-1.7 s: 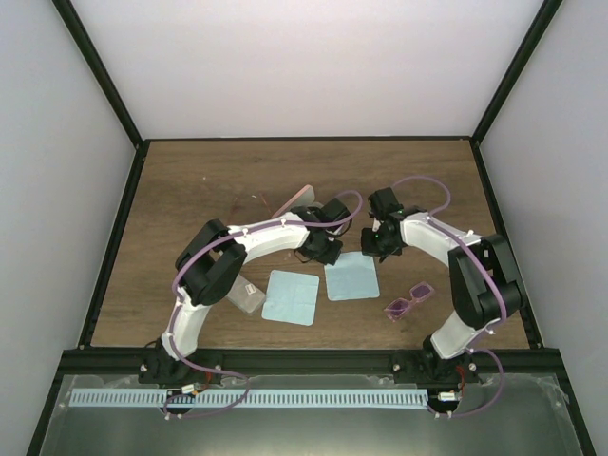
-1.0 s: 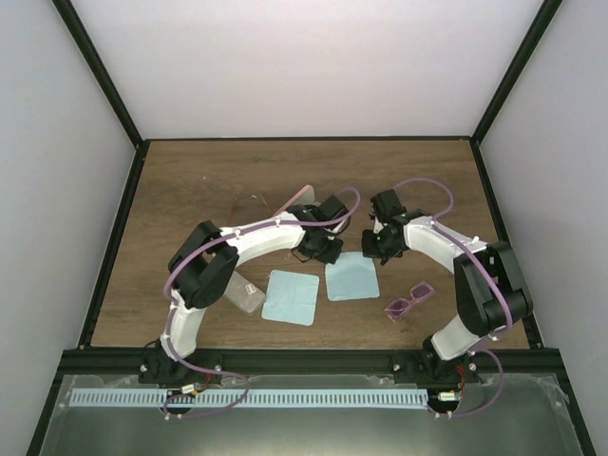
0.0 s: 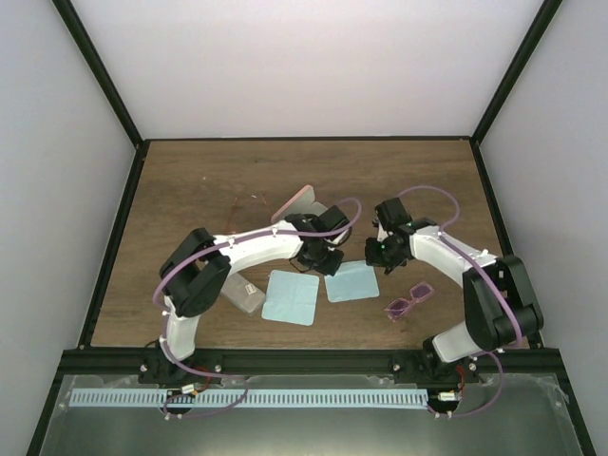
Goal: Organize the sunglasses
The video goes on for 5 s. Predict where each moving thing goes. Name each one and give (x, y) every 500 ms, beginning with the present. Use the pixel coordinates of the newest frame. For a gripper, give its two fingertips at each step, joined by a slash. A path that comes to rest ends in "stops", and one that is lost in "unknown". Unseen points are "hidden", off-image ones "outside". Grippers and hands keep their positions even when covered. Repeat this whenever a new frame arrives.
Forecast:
left gripper: (326, 272)/(330, 273) (327, 278)/(330, 279) (327, 281)/(331, 282) (327, 286)/(331, 286) (328, 289)/(332, 290) (328, 290)/(332, 291) (328, 291)/(332, 292) (327, 290)/(331, 291) (327, 290)/(331, 291) (328, 296)/(333, 297) (330, 295)/(334, 296)
right gripper: (369, 262)/(372, 264) (371, 266)/(375, 268) (372, 271)/(376, 273) (373, 275)/(377, 277) (373, 276)/(377, 278) (373, 278)/(377, 280) (373, 280)/(377, 282) (374, 278)/(378, 280) (372, 276)/(376, 278) (372, 280)/(376, 282) (372, 281)/(376, 282)

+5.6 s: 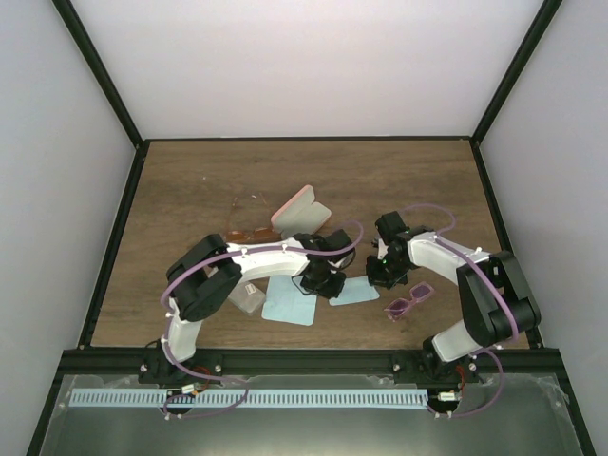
light blue cleaning cloth: (353, 291) (352, 287) (342, 266) (326, 241) (315, 229) (312, 225) (310, 224) (310, 226) (310, 227) (312, 232) (316, 239)
pink glasses case: (301, 215) (301, 215) (301, 215) (301, 215) (301, 215) (301, 215) (301, 215) (301, 215) (302, 217) (307, 223) (313, 230)
left gripper: (331, 294)/(334, 295) (331, 293)/(334, 294) (331, 280)/(335, 280) (317, 258)/(320, 258) (303, 246)/(306, 246) (297, 241)/(301, 241) (295, 239)/(298, 239) (295, 238)/(298, 238) (295, 240)/(298, 240) (296, 242)/(300, 242) (299, 248)/(302, 248)
right gripper: (371, 281)/(374, 283) (369, 275)/(373, 277) (358, 247)/(362, 249) (337, 227)/(340, 229) (325, 211)/(329, 213) (321, 208)/(325, 210) (319, 205)/(323, 207) (319, 205)/(323, 207) (320, 210)/(324, 212) (327, 222)/(330, 224) (333, 233)/(337, 234)

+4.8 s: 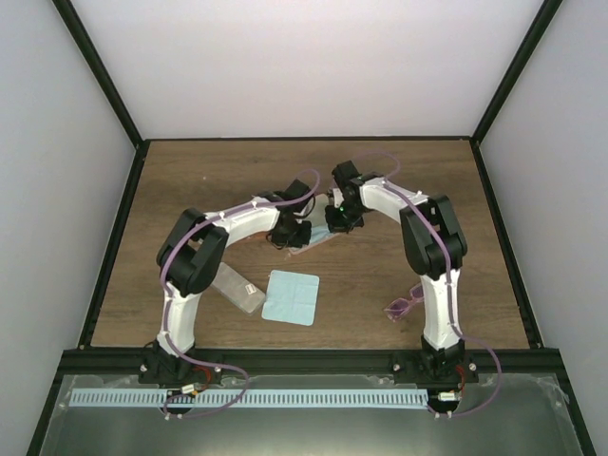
light blue cleaning cloth: (313, 236) (320, 245) (326, 254) (328, 257) (329, 257) (329, 258) (329, 258) (330, 258) (331, 258) (334, 257) (335, 256)
pink glasses case: (310, 226) (317, 236) (324, 245) (326, 248) (327, 249) (327, 250) (327, 251) (328, 250) (329, 250) stops
left gripper: (296, 244)/(300, 244) (302, 253)/(306, 254) (308, 262)/(311, 263) (307, 266)/(311, 267) (305, 268)/(309, 269) stops
right gripper: (331, 229)/(334, 231) (337, 238)/(341, 240) (344, 247)/(348, 249) (344, 248)/(348, 249) (342, 246)/(346, 247) (342, 246)/(346, 247) (342, 248)/(346, 248) (344, 247)/(347, 248) (345, 247)/(349, 248) (344, 245)/(348, 246) (347, 241)/(351, 243)

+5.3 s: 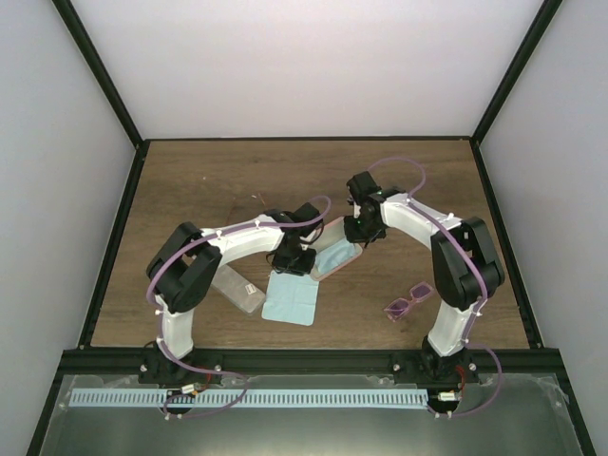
left gripper: (302, 271)/(306, 272) (300, 270)/(304, 271) (300, 269)/(304, 270) (297, 270)/(301, 271) (293, 272)/(297, 273) (297, 271)/(301, 272) (302, 269)/(306, 270) (309, 272)/(313, 273) (313, 269)/(317, 270) stops
right gripper: (349, 239)/(352, 241) (356, 245)/(360, 247) (356, 252)/(360, 254) (357, 249)/(360, 251) (357, 246)/(361, 248) (357, 251)/(361, 253) (357, 259)/(361, 260) stops

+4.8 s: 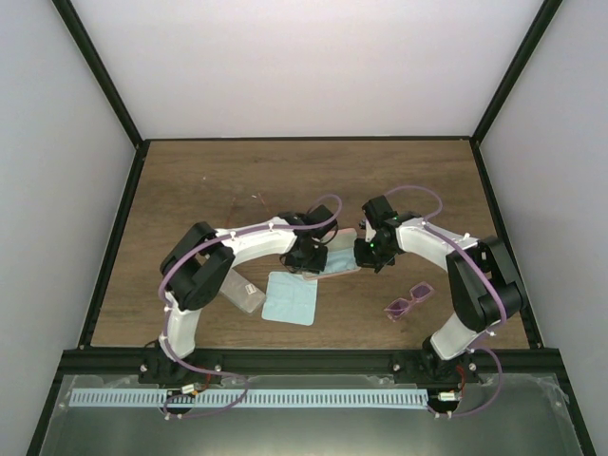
light blue cleaning cloth: (334, 262) (334, 262) (334, 262) (334, 263) (331, 265) (329, 266) (325, 267) stops
left gripper: (314, 270)/(318, 271) (315, 268)/(319, 269) (315, 269)/(319, 270) (312, 270)/(316, 271) (308, 273)/(312, 274) (304, 274)/(313, 275) (293, 274)/(319, 278) (282, 271)/(322, 277) (279, 269)/(319, 275) (273, 265)/(312, 270) (346, 283)/(368, 270)
right gripper: (357, 262)/(361, 264) (357, 262)/(361, 264) (357, 262)/(361, 264) (357, 262)/(361, 264) (357, 262)/(360, 264) (356, 260)/(358, 265) (352, 255)/(355, 267) (351, 249)/(353, 266) (352, 241)/(352, 259) (355, 231)/(354, 253) (417, 199)/(404, 219)

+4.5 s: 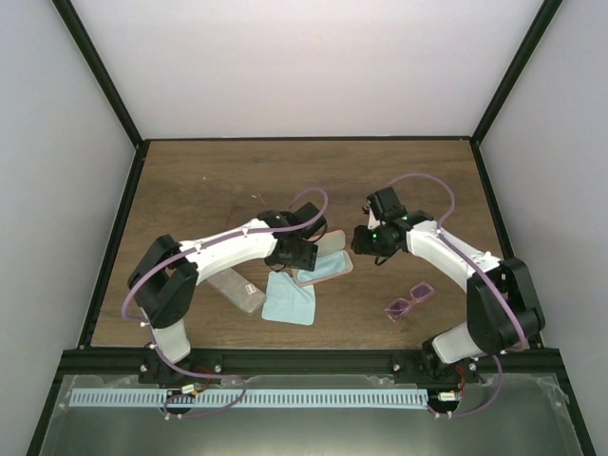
pink sunglasses: (409, 301) (409, 301) (409, 301) (409, 301) (410, 302) (411, 302) (412, 303) (411, 302) (408, 299) (404, 296) (396, 291)
left gripper: (273, 264)/(312, 270) (351, 285)/(372, 271) (387, 301)/(404, 282) (398, 317)/(418, 301) (400, 325)/(421, 311) (394, 326)/(414, 313) (388, 327)/(407, 316) (391, 325)/(409, 314) (394, 320)/(410, 310) (386, 316)/(401, 305) (376, 311)/(390, 300)
right gripper: (355, 231)/(354, 253) (421, 198)/(407, 217) (450, 179)/(430, 199) (447, 182)/(428, 201) (444, 184)/(425, 203) (441, 186)/(423, 205) (438, 188)/(421, 206) (437, 189)/(420, 207) stops

